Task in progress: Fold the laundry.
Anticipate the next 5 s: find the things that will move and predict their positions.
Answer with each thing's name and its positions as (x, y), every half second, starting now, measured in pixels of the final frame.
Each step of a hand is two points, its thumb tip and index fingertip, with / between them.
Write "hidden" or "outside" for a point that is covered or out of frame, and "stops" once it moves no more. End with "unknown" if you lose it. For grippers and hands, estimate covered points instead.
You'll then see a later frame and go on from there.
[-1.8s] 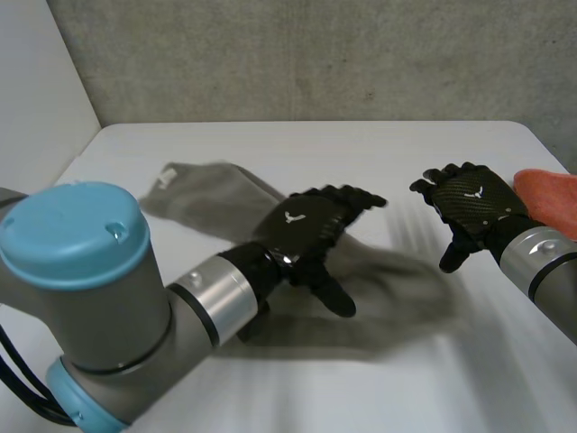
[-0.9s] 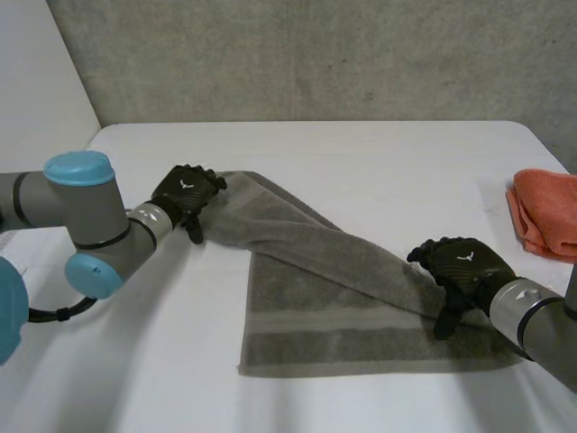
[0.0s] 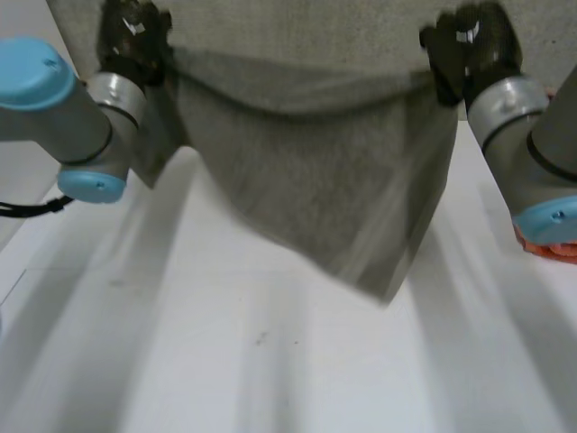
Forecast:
grey towel: (311, 153) (287, 258) (279, 260) (279, 260) (279, 260) (275, 254) (265, 240) (262, 210) (281, 227) (286, 139) (285, 126)
left black-gloved robot hand: (162, 77)/(169, 49) (171, 289)/(187, 248) (170, 273)/(192, 219) (168, 266)/(189, 215) (169, 259)/(186, 216) (162, 218)/(172, 192) (146, 169)/(154, 144) (108, 141)/(112, 112) (87, 186)/(93, 154) (100, 139)/(108, 108) (108, 172)/(120, 139)
right black-gloved robot hand: (445, 99)/(430, 65) (404, 307)/(378, 275) (417, 305)/(392, 275) (418, 296)/(395, 268) (420, 290)/(398, 262) (422, 291)/(401, 253) (415, 302)/(404, 263) (450, 240)/(434, 204) (487, 179)/(454, 147) (467, 113)/(444, 86) (463, 142)/(441, 116)

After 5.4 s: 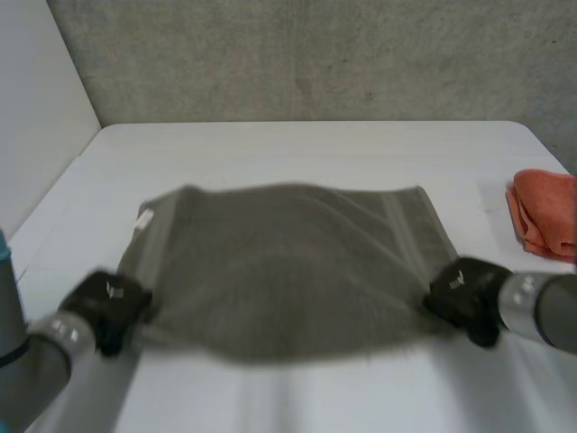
grey towel: (288, 270) (293, 266) (284, 241) (284, 244) (301, 245) (344, 248) (335, 253) (293, 260) (287, 263) (290, 267) (292, 270)
left black-gloved robot hand: (122, 345)/(147, 311) (144, 250)/(157, 221) (138, 210)/(152, 166) (124, 243)/(145, 169) (116, 280)/(137, 206) (116, 274)/(135, 197) (159, 265)/(180, 188) (230, 255)/(257, 177) (232, 254)/(258, 175) (217, 255)/(239, 175) (202, 257)/(221, 175)
right black-gloved robot hand: (469, 332)/(430, 304) (440, 245)/(412, 218) (413, 192)/(392, 147) (433, 224)/(408, 160) (466, 259)/(443, 212) (514, 202)/(494, 167) (481, 221)/(458, 177) (393, 290)/(364, 224) (355, 292)/(325, 230) (328, 277)/(299, 226) (301, 263)/(274, 222)

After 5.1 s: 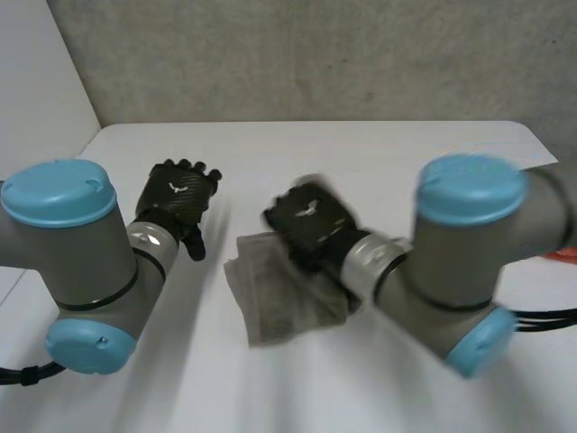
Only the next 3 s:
grey towel: (293, 271) (291, 278) (291, 280) (290, 281) (289, 278) (332, 253) (442, 199)
left black-gloved robot hand: (199, 257)/(217, 175) (268, 259)/(288, 172) (262, 255)/(286, 168) (256, 232)/(289, 138) (254, 210)/(294, 108) (253, 214)/(292, 112) (252, 214)/(289, 113)
right black-gloved robot hand: (296, 260)/(269, 221) (342, 258)/(316, 181) (350, 266)/(320, 191) (338, 304)/(303, 226) (315, 326)/(282, 260) (355, 278)/(332, 232) (460, 203)/(447, 163)

